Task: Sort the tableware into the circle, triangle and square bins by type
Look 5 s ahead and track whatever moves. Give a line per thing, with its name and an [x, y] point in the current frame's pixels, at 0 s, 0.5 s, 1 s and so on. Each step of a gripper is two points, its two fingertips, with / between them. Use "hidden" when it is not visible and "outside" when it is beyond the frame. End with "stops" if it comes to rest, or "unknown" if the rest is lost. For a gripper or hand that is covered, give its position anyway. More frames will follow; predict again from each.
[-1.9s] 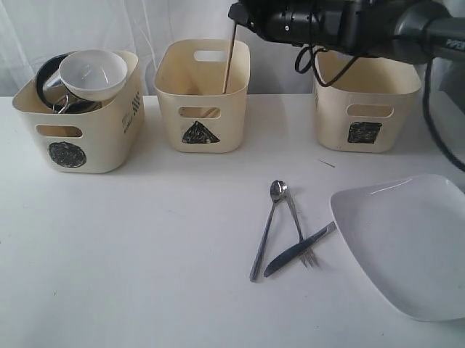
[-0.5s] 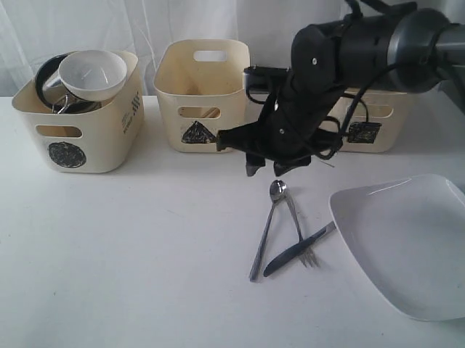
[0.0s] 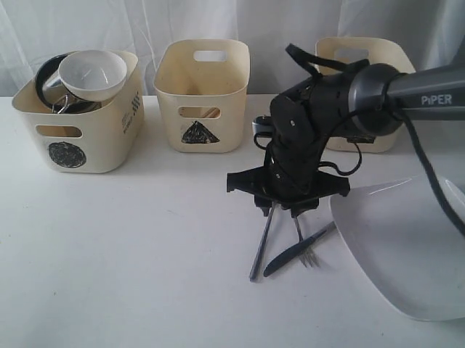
long metal spoon: [267, 228] [267, 228] [264, 211] [259, 179] [245, 89] [228, 63] [214, 106] stops
metal fork: [299, 229] [299, 229] [300, 231] [300, 233] [300, 233] [300, 233] [300, 233] [300, 233] [300, 233] [300, 233] [262, 239]
robot's right gripper: [264, 211]/[292, 212] [257, 213]/[283, 216] [265, 221]/[269, 221] [264, 156]/[267, 157] [266, 12]/[269, 14] [224, 37]/[232, 40] [260, 95]/[275, 92] [285, 180]/[303, 165] [294, 232]/[314, 214] [287, 234]/[302, 223] [254, 236]/[258, 234]

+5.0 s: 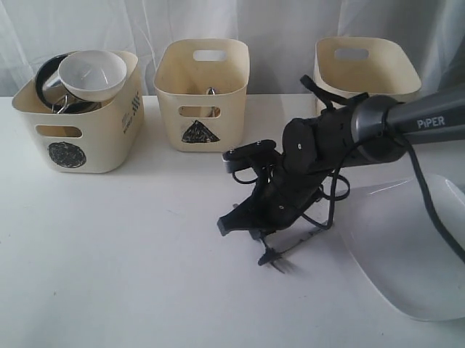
metal fork: [262, 239] [203, 234] [247, 120] [235, 46] hidden hidden hidden hidden hidden hidden hidden
metal table knife: [296, 244] [296, 239] [296, 239] [296, 239] [296, 239] [296, 239] [296, 239] [296, 239] [297, 239] [298, 241] [283, 236]
white square plate: [413, 245] [413, 245] [413, 245] [413, 245] [413, 245] [413, 245] [413, 245] [413, 245] [414, 246] [415, 247] [426, 259]
robot's right gripper: [254, 236]/[258, 234] [195, 225]/[198, 225] [234, 114]/[237, 114] [234, 21]/[237, 22] [201, 44]/[217, 49] [243, 129]/[256, 119] [316, 236]/[315, 208] [308, 236]/[302, 207] [315, 241]/[307, 212] [320, 248]/[312, 220] [291, 246]/[291, 239]

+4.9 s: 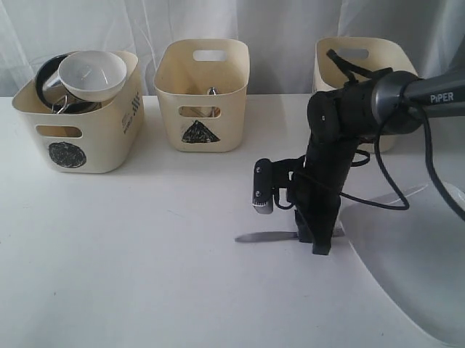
metal table knife: [292, 236] [249, 239] [255, 241] [255, 241] [255, 241] [254, 243] [253, 245] [250, 246] [245, 185] [239, 105] [228, 39]
robot's right gripper: [303, 247]/[302, 237] [249, 250]/[251, 243] [257, 260]/[264, 244] [266, 270]/[274, 249] [271, 272]/[281, 252] [279, 268]/[288, 246] [272, 276]/[281, 254] [269, 272]/[272, 265] [241, 219]/[247, 216] [236, 113]/[243, 115] [219, 26]/[225, 30]

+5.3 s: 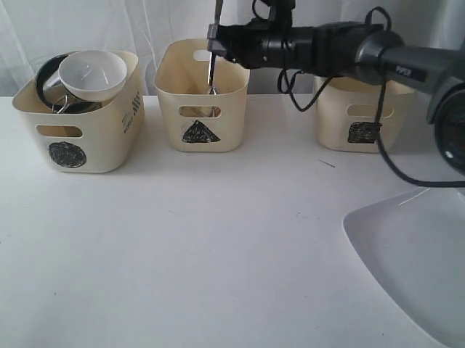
white square plate: [428, 261] [428, 261] [428, 261] [428, 261] [428, 261] [429, 255] [431, 246] [427, 182] [410, 97] [381, 43] [366, 38]
robot's right gripper: [206, 47]/[214, 50] [219, 79]/[235, 75] [315, 211]/[332, 193] [340, 266]/[367, 233] [349, 267]/[376, 240] [357, 261]/[363, 256] [371, 238]/[373, 236] [385, 183]/[388, 182] [355, 54]/[358, 52] outside outside

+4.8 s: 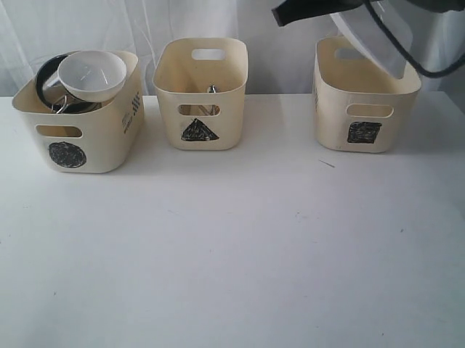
white square plate: [369, 29] [362, 52] [361, 59] [360, 63] [349, 63] [343, 66] [342, 73] stops
robot's right gripper: outside [310, 15]/[312, 14] [310, 27]/[312, 26] [302, 29]/[304, 28] [291, 34]/[304, 25] [311, 15]/[327, 5] [363, 51]/[382, 41] [417, 164]/[429, 161] [436, 206]/[436, 206] [454, 214]/[454, 214] [457, 247]/[457, 247]

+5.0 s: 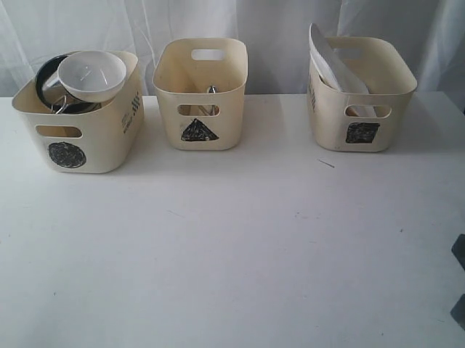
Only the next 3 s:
robot's right gripper: [457, 247]/[457, 247] outside outside stops

